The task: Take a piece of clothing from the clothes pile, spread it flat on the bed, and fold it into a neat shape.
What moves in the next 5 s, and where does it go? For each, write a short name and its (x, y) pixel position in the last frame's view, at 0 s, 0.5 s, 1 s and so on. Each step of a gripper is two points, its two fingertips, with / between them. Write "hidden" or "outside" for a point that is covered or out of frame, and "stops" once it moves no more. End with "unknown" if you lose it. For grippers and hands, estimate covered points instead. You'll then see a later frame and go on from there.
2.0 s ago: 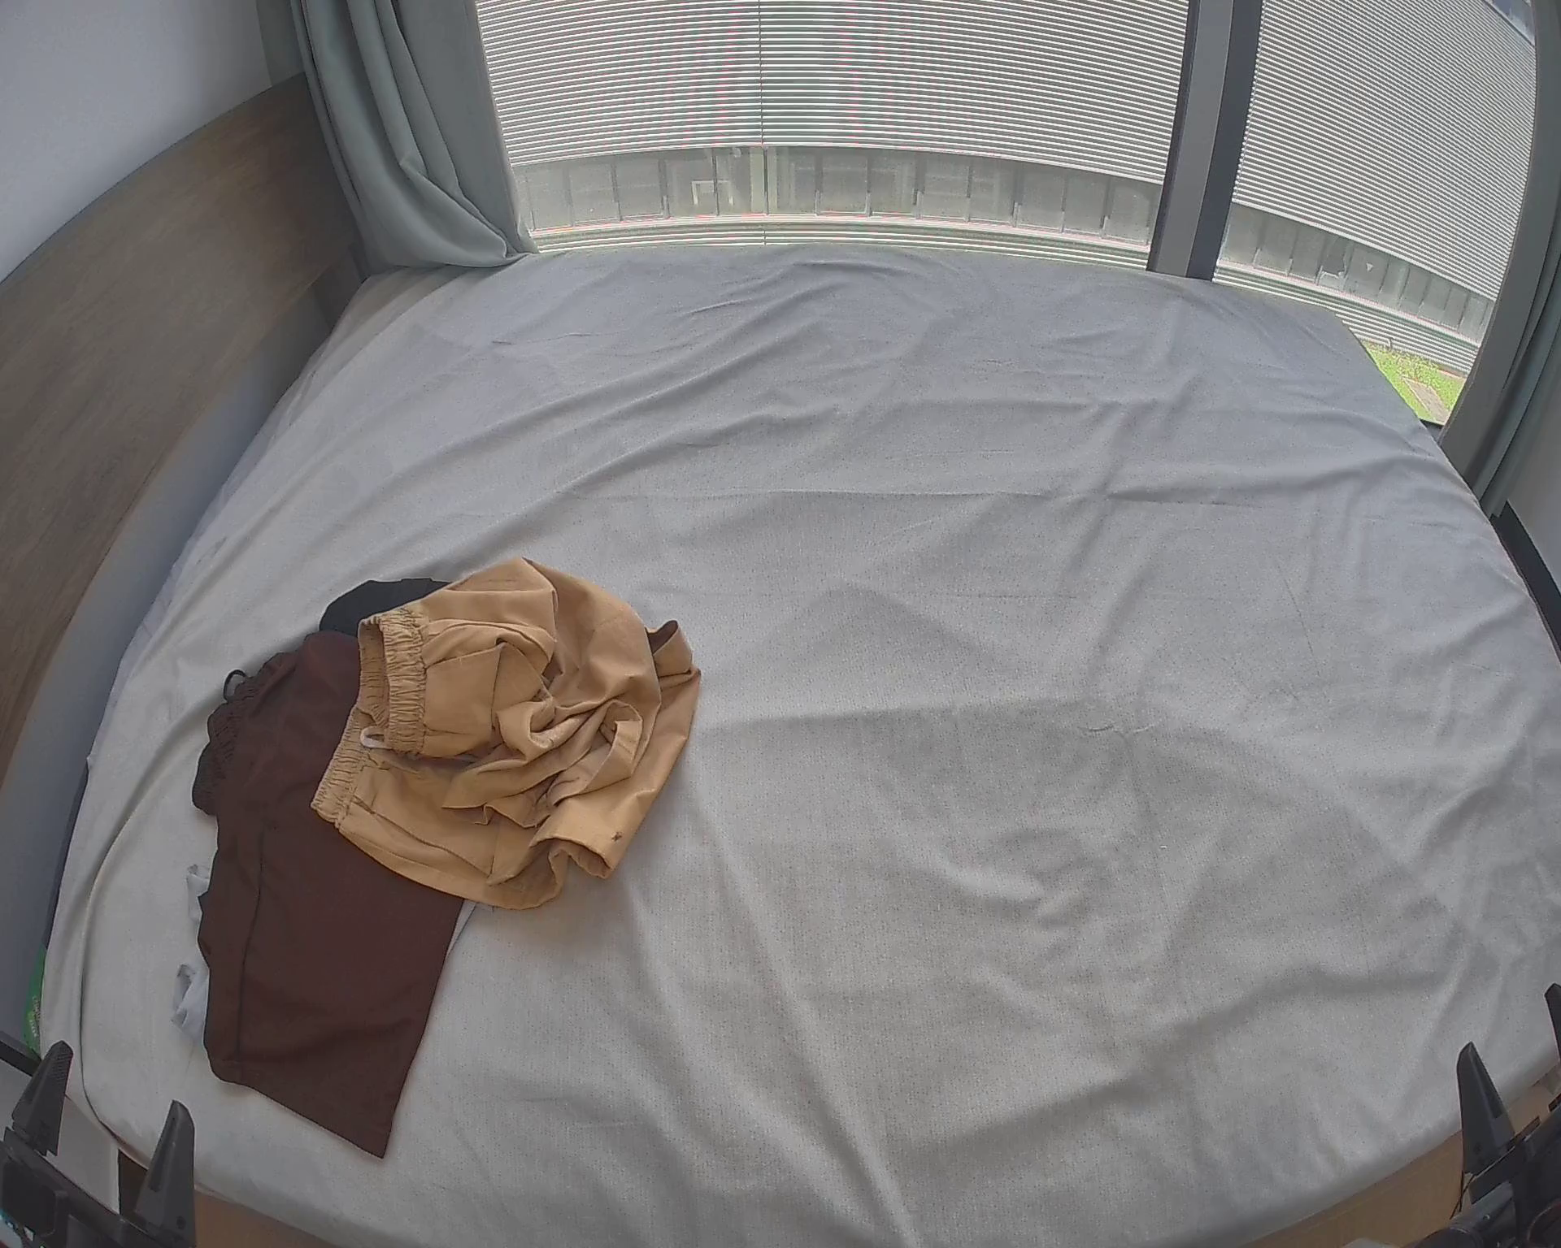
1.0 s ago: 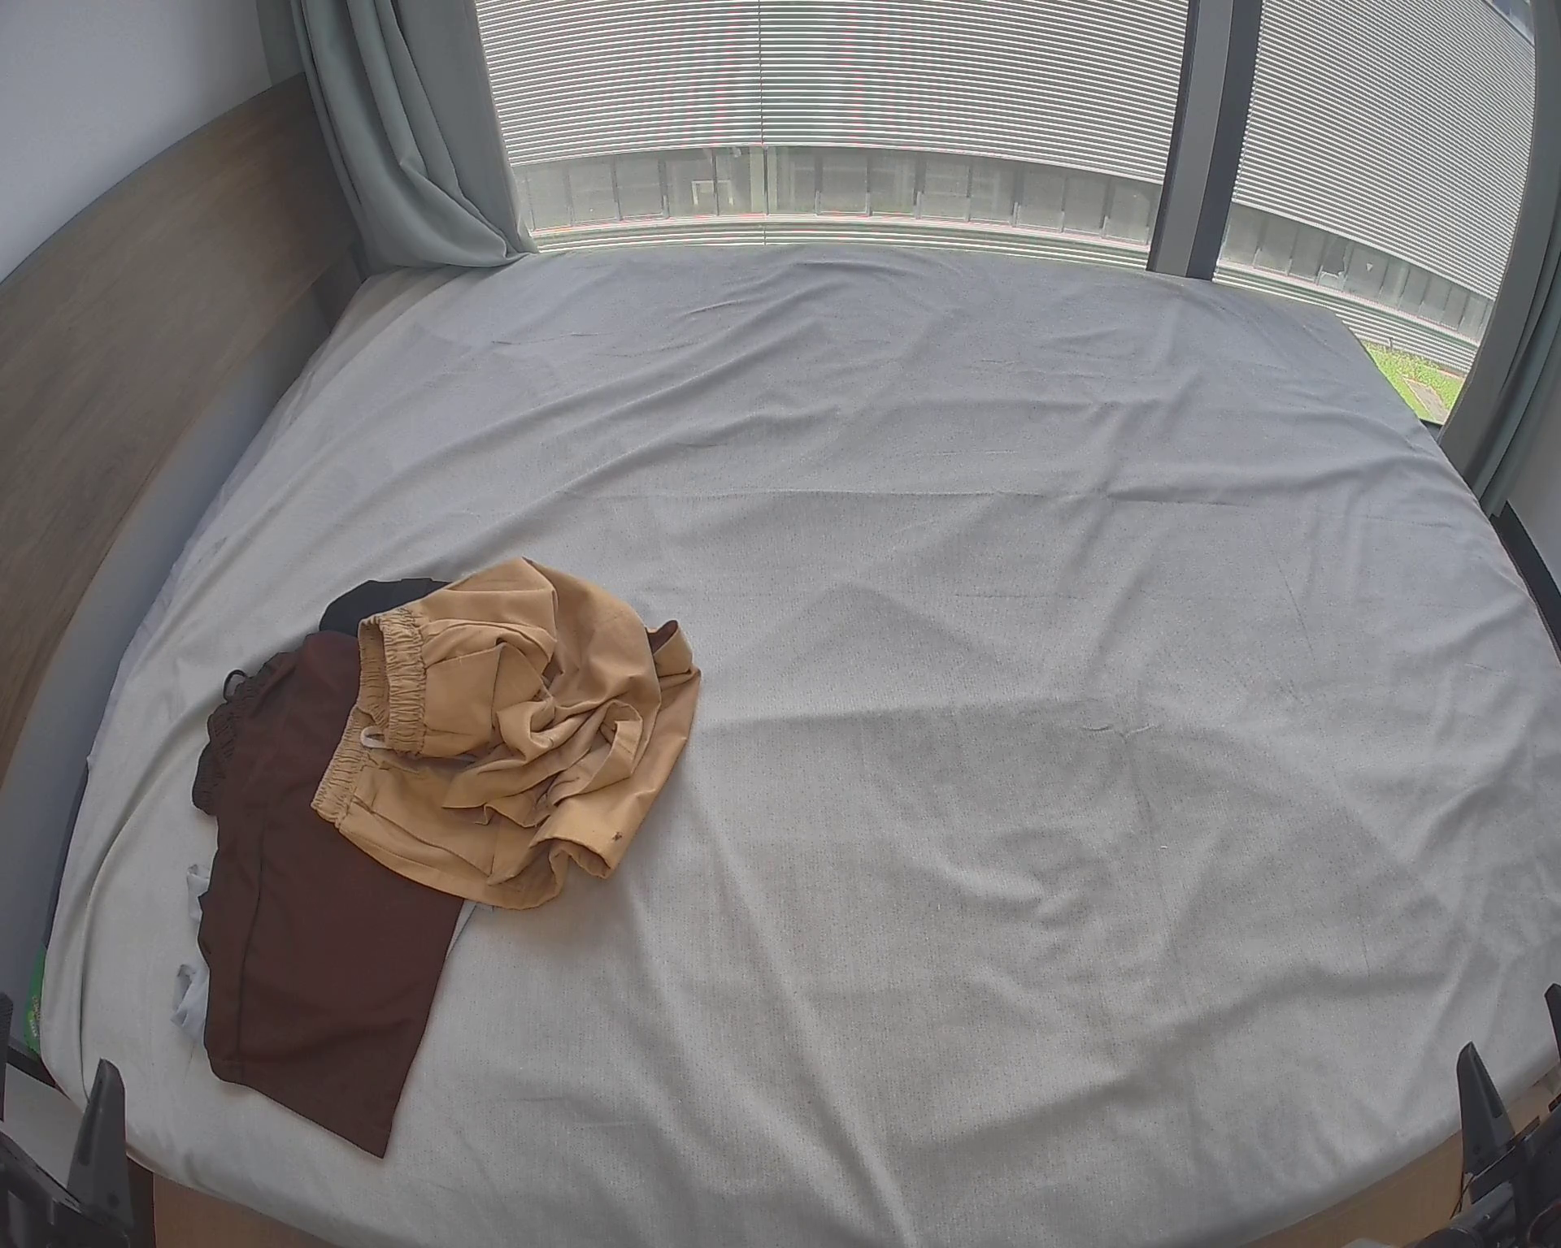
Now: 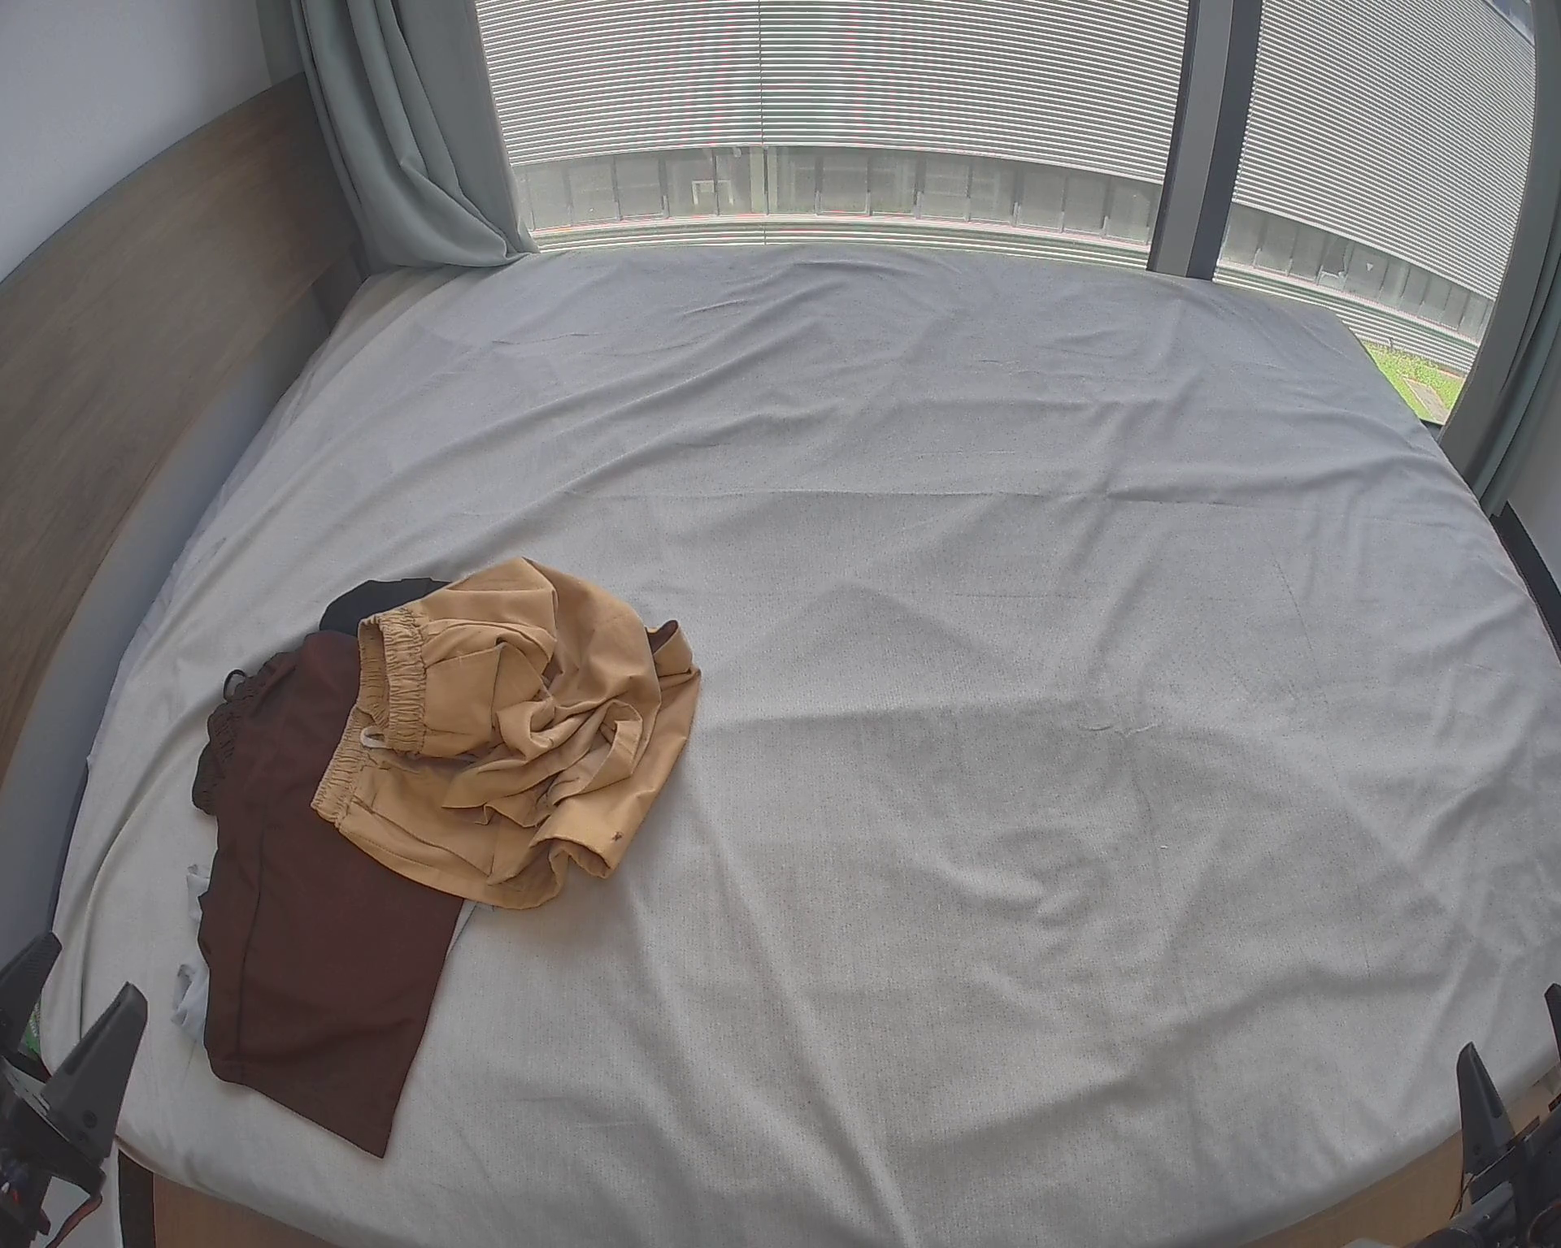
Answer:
robot's left gripper: (57, 939)/(136, 993) (85, 871)/(159, 899) (152, 822)/(231, 837) (196, 775)/(269, 767) (224, 743)/(295, 721) (258, 718)/(331, 693) (292, 703)/(366, 675) (331, 680)/(405, 652) (360, 675)/(433, 649) (393, 664)/(465, 639) (426, 661)/(497, 632)

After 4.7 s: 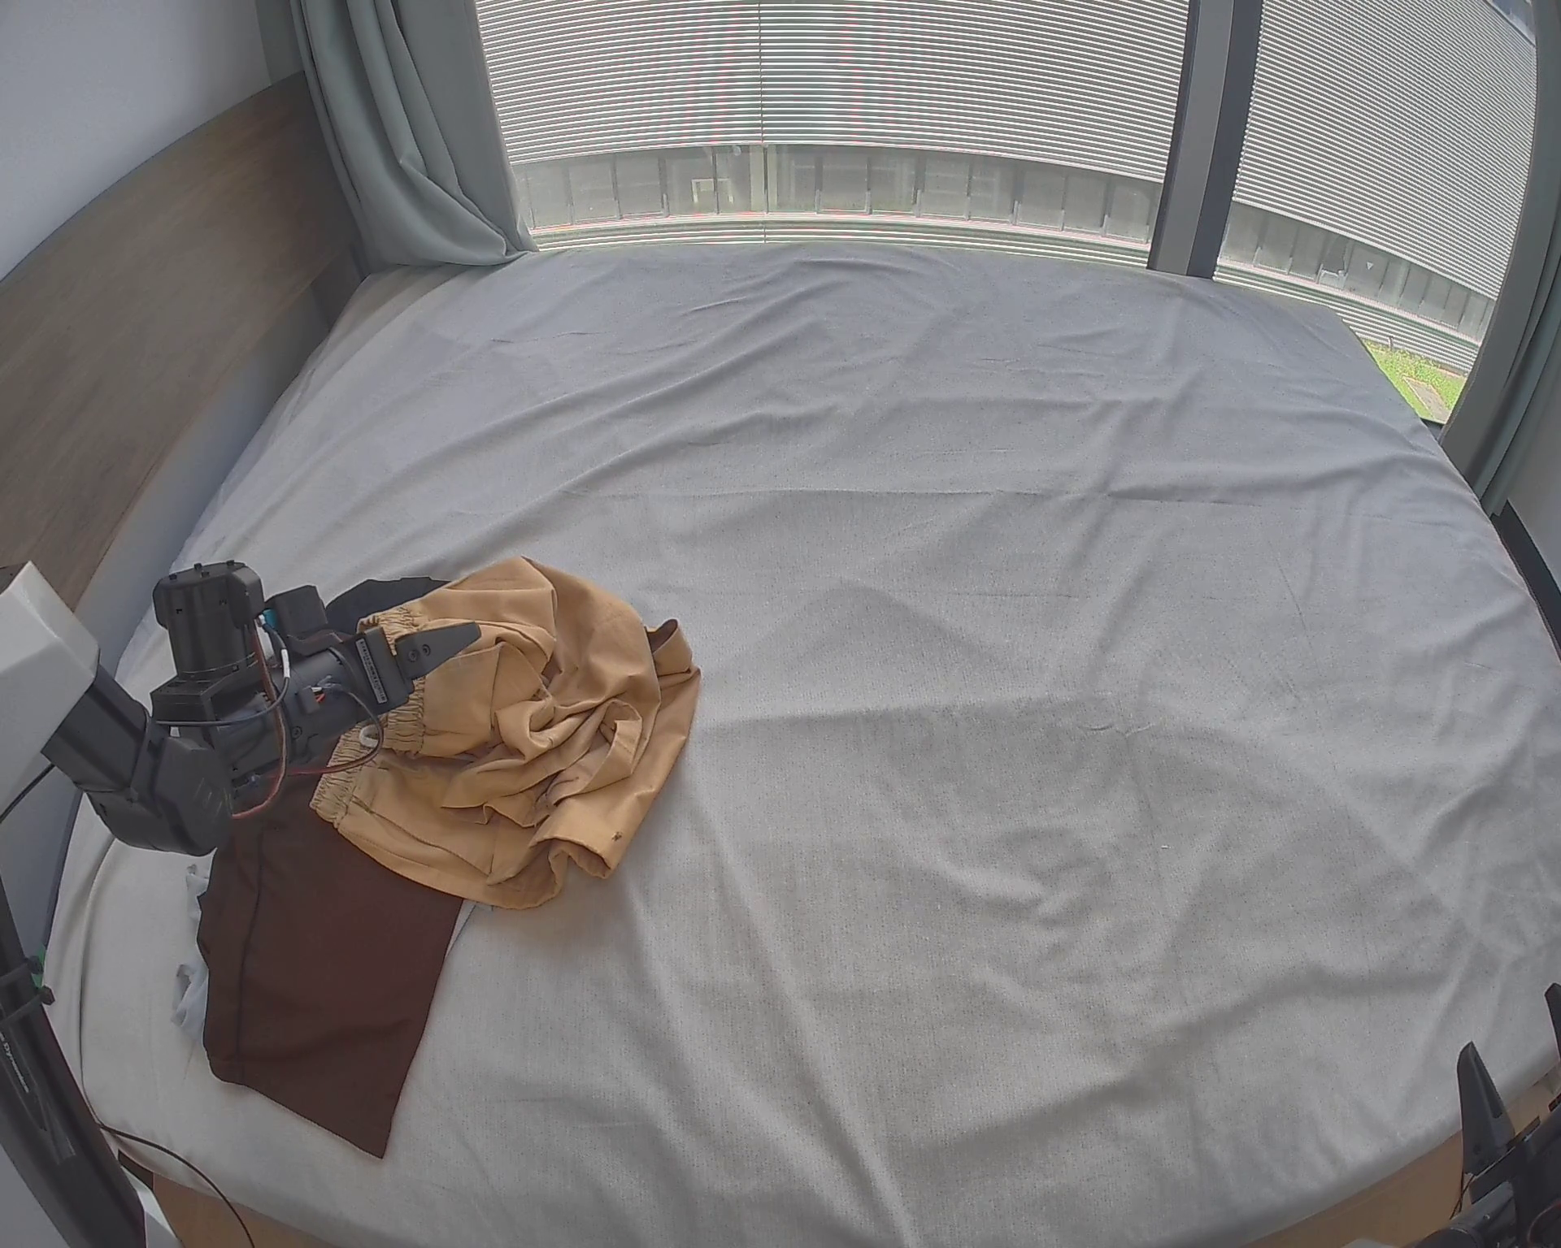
tan drawstring shorts: (510, 734) (510, 734) (513, 734) (517, 735) (522, 736) (522, 738) (523, 739) (527, 736) (537, 734) (549, 734) (581, 741)
robot's left gripper: (407, 664)/(478, 635) (431, 663)/(502, 634) (451, 651)/(484, 635) (461, 660)/(465, 658) (436, 638)/(438, 634) (420, 656)/(423, 652) (410, 650)/(412, 646) (426, 623)/(428, 619) (453, 585)/(456, 579) (481, 565)/(484, 559) (575, 576)/(578, 571)

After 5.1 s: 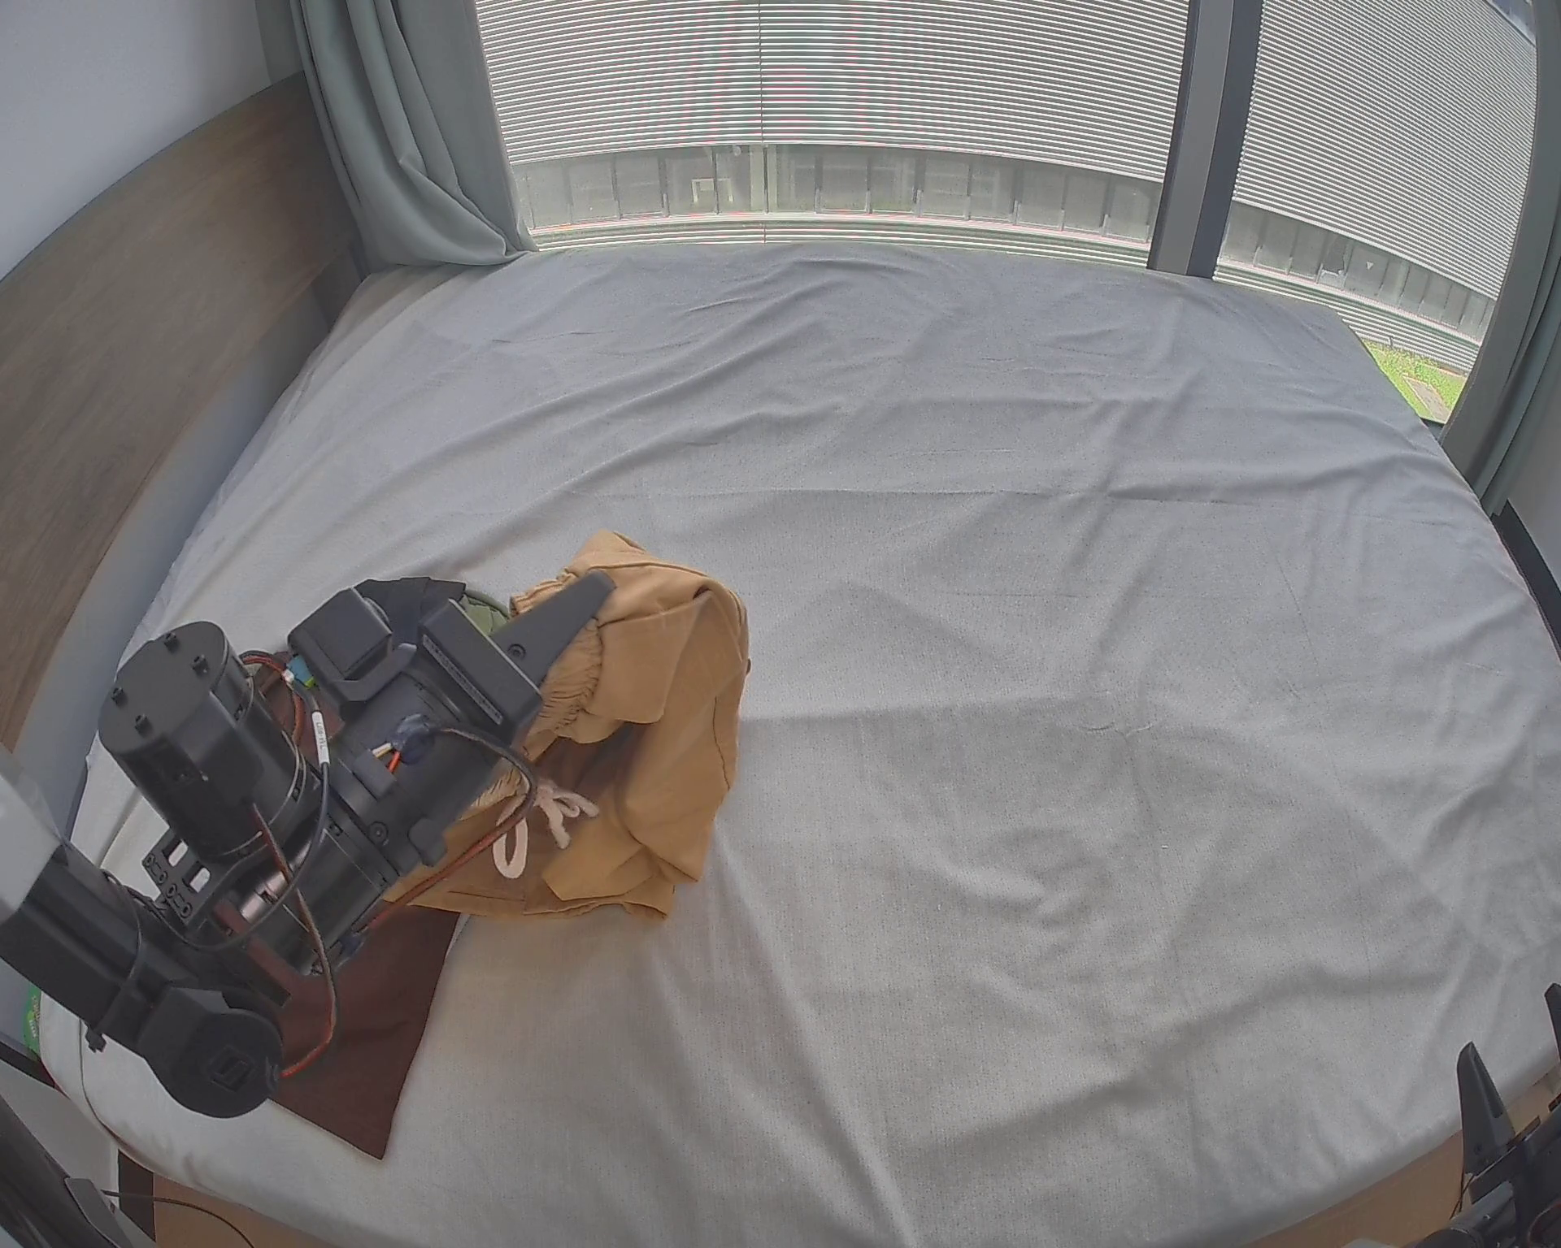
tan drawstring shorts: (590, 743) (661, 765) (729, 790) (774, 805) (832, 825) (995, 858) (1126, 878) (1074, 857) (1013, 880) (971, 902) (942, 896)
robot's left gripper: (600, 593)/(603, 587) (713, 617)/(717, 612) (852, 658)/(857, 654) (994, 720)/(1000, 717) (1125, 784)/(1132, 781) (1281, 736)/(1288, 733) (1412, 479)/(1420, 471) (1284, 479)/(1291, 470) (1094, 678)/(1100, 673) (943, 725)/(949, 721) (803, 763)/(808, 762)

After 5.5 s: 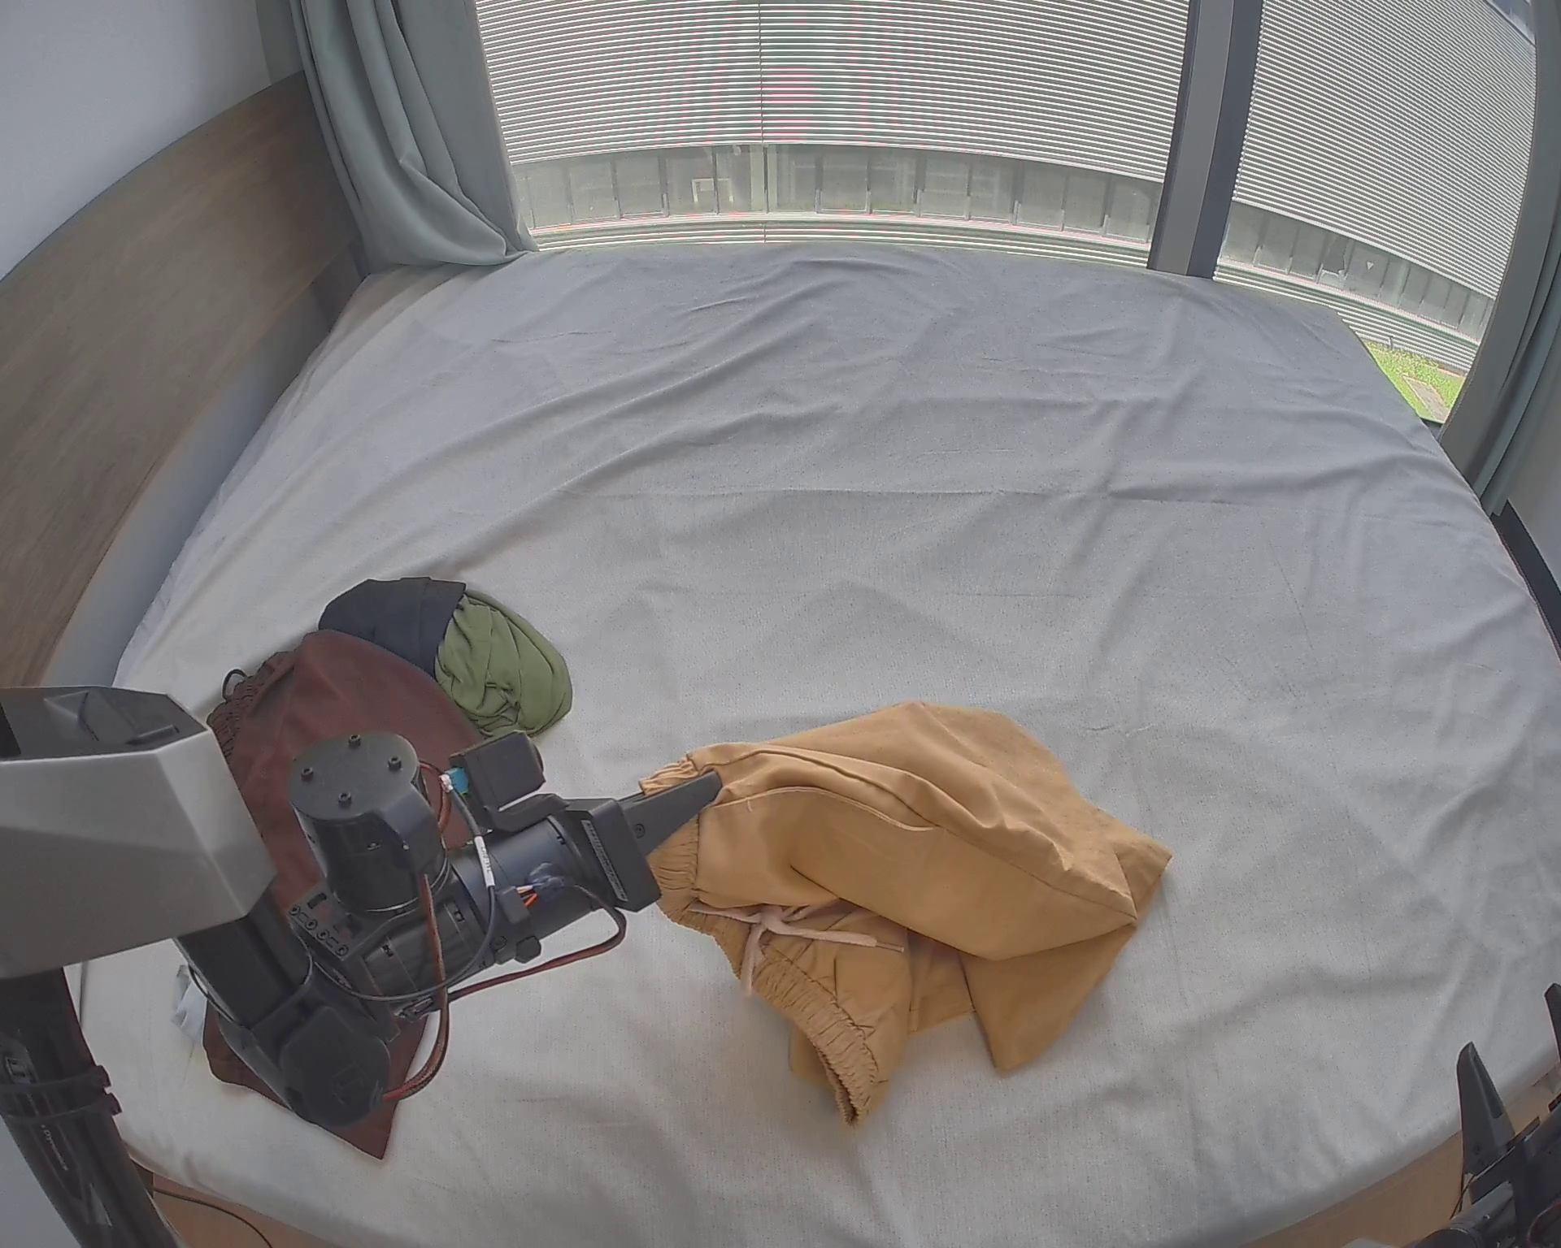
tan drawstring shorts: (910, 887) (877, 886) (844, 885) stops
robot's left gripper: (711, 785)/(716, 785) (621, 772)/(626, 772) (578, 766)/(583, 766) (564, 774)/(568, 774) stops
robot's right gripper: (1469, 1045)/(1551, 988) (1469, 1045)/(1551, 988) (1467, 1047)/(1550, 988) (1463, 1051)/(1546, 992) (1495, 1024)/outside (1555, 896)/outside (1458, 848)/(1511, 805) (1373, 839)/(1430, 804) (1301, 846)/(1355, 811) (1215, 856)/(1275, 825) (1161, 892)/(1216, 873)

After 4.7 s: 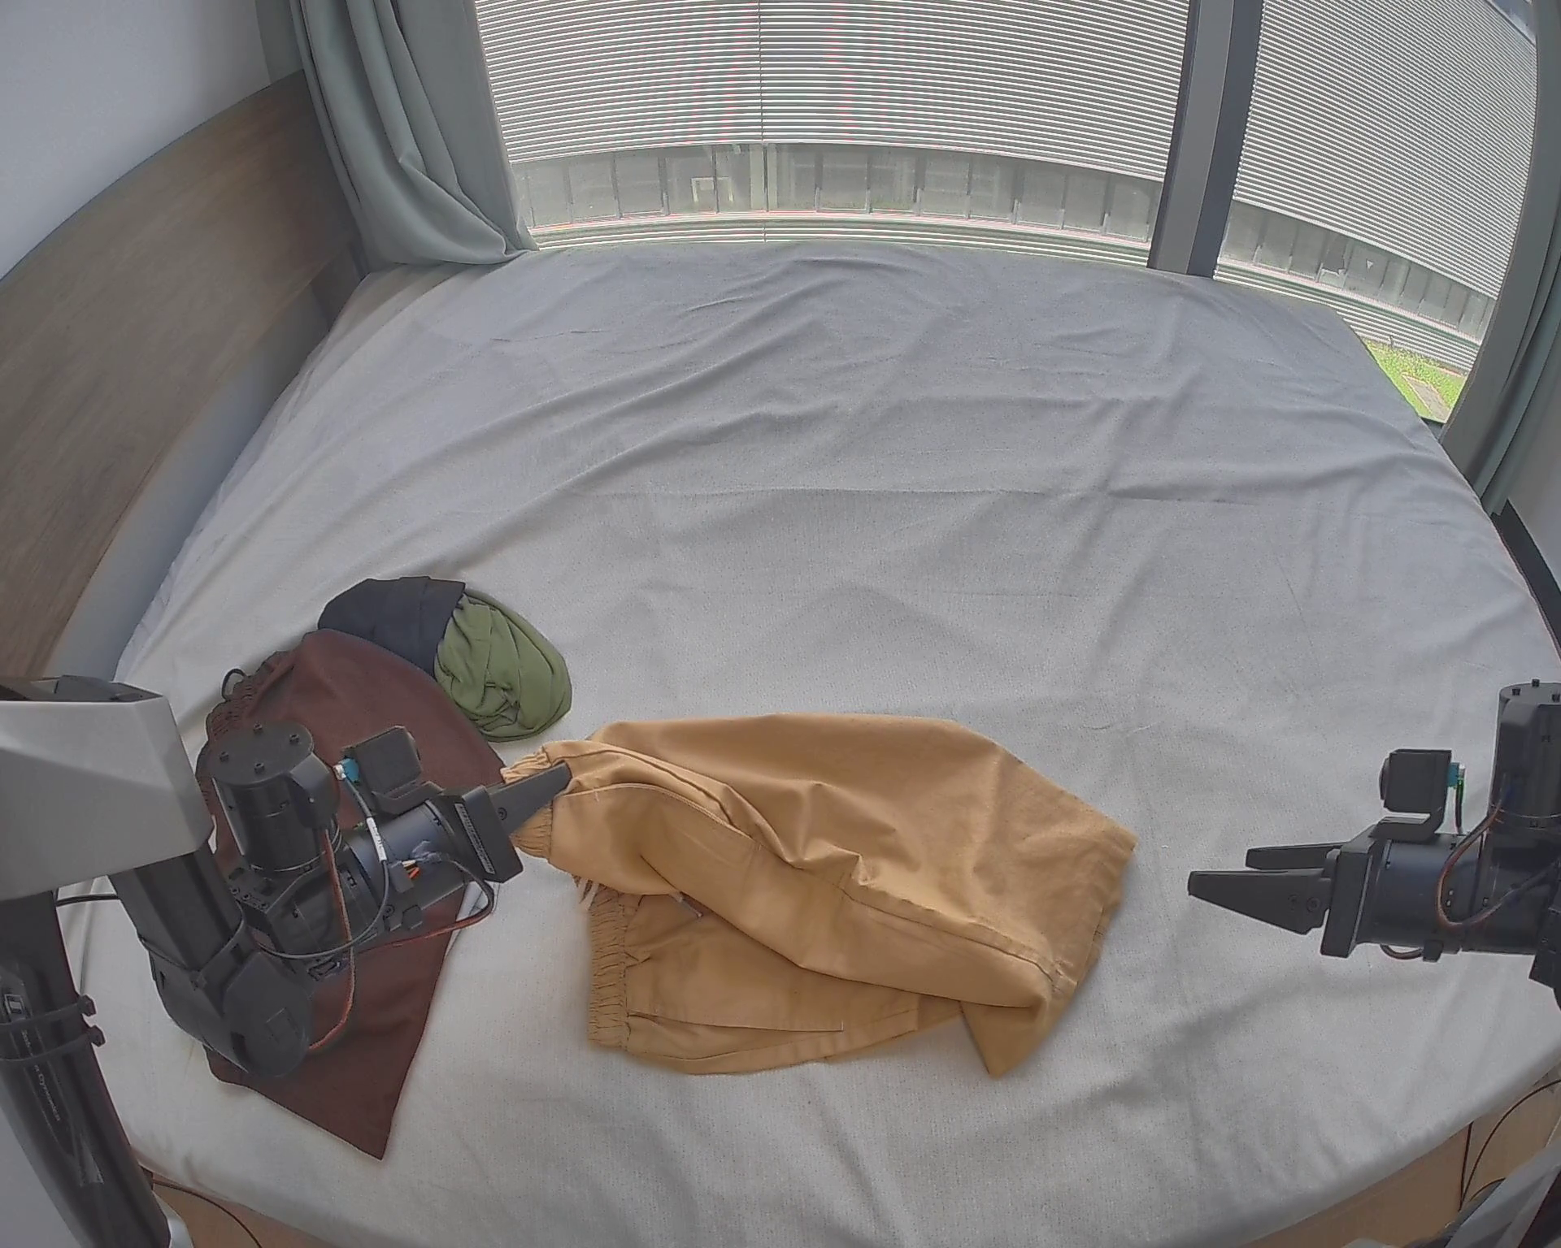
robot's left gripper: (562, 775)/(567, 775) (561, 777)/(566, 776) (552, 771)/(557, 771) (547, 766)/(552, 765) (539, 756)/(543, 755) stops
robot's right gripper: (1193, 876)/(1250, 851) (1143, 910)/(1200, 893) (1097, 918)/(1154, 915) (1059, 959)/(1118, 958) (1031, 979)/(1090, 976) (996, 980)/(1058, 986) (985, 969)/(1045, 976) (999, 949)/(1048, 957) (1045, 908)/(1047, 909) (1103, 822)/(1104, 823) (1028, 874)/(1052, 891)

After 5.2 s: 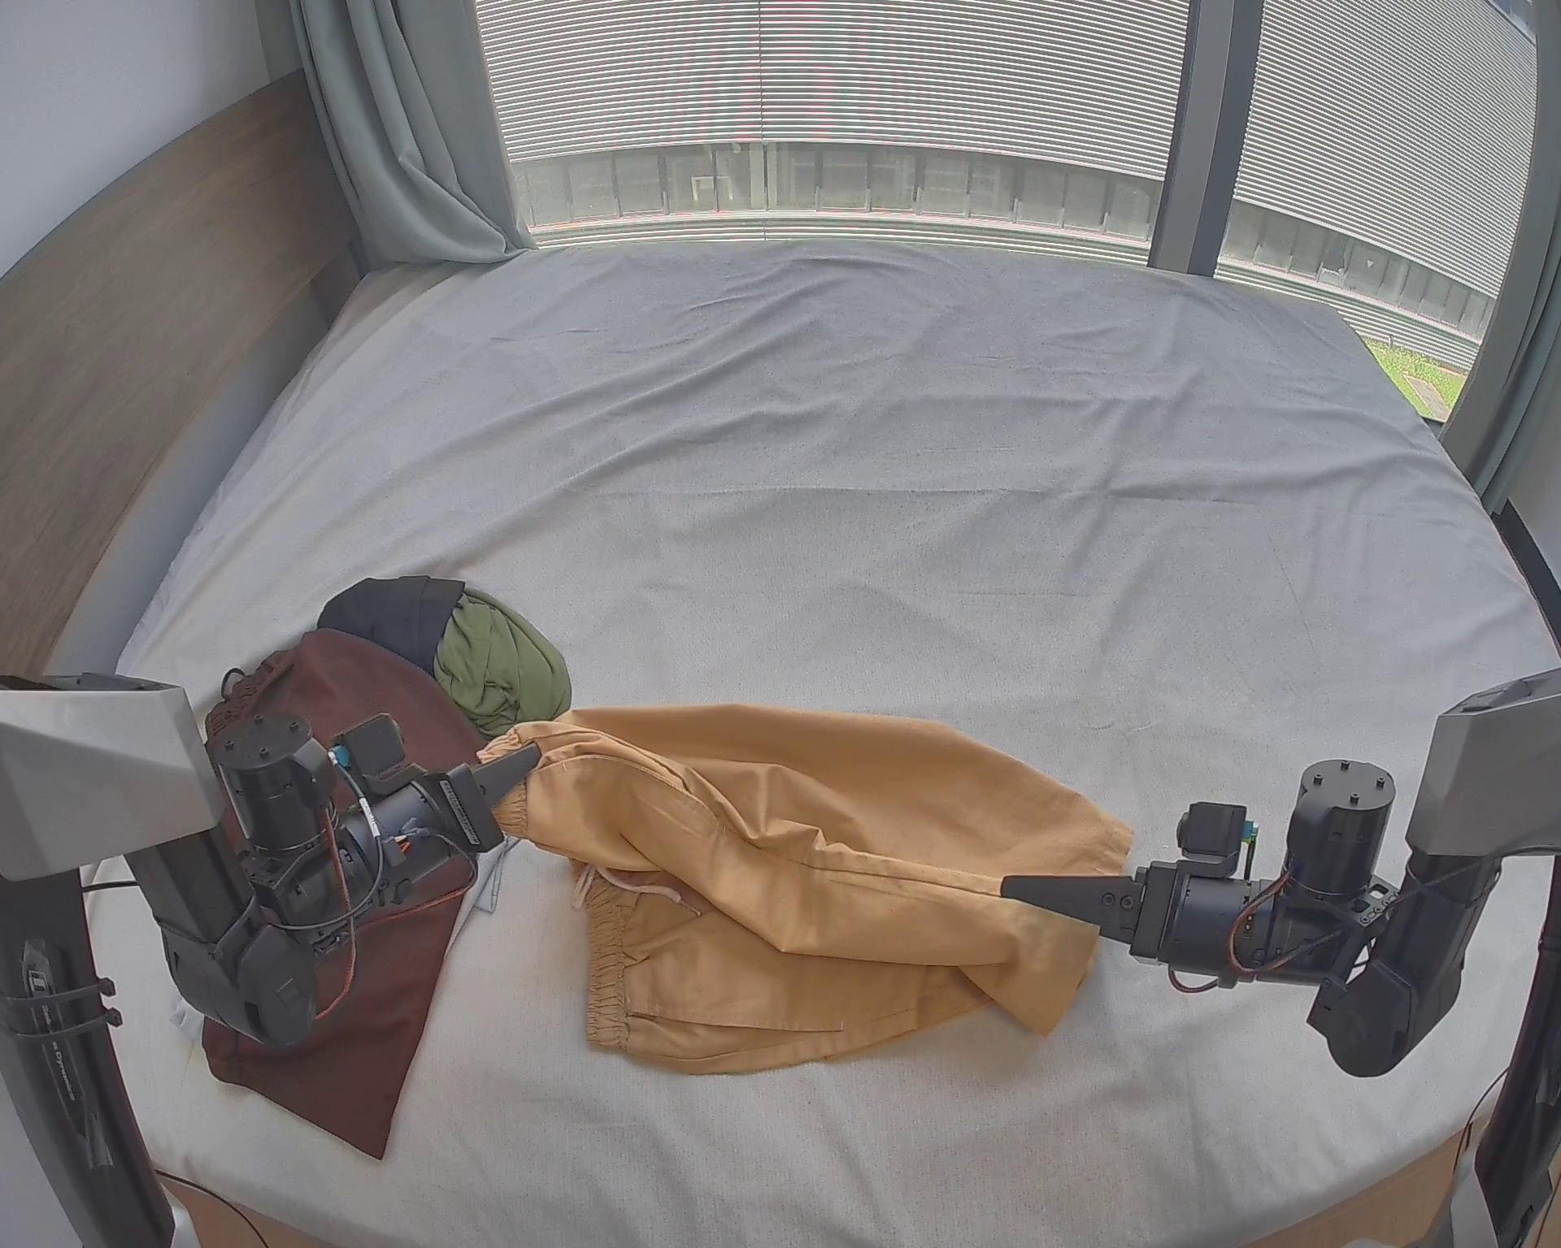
tan drawstring shorts: (822, 877) (822, 877) (822, 877) (813, 866) (805, 856) (793, 841) (793, 826) (806, 802) (823, 778) stops
robot's left gripper: (532, 755)/(536, 754) (533, 755)/(537, 754) (535, 755)/(540, 754) (535, 729)/(539, 728) (521, 686)/(525, 685) (493, 640)/(497, 640) (470, 623)/(473, 623) (464, 626)/(468, 627) (455, 616)/(459, 616) (455, 616)/(459, 616) (454, 598)/(458, 598)
robot's right gripper: (1006, 882)/(1037, 900) (982, 883)/(1016, 900) (998, 894)/(1000, 895) (1011, 867)/(1012, 867) (1047, 798)/(1048, 799) (1070, 756)/(1070, 756) (1097, 708)/(1097, 708) (1137, 656)/(1138, 657) (1210, 590)/(1210, 591) (1213, 589)/(1213, 591) (1200, 577)/(1201, 578)

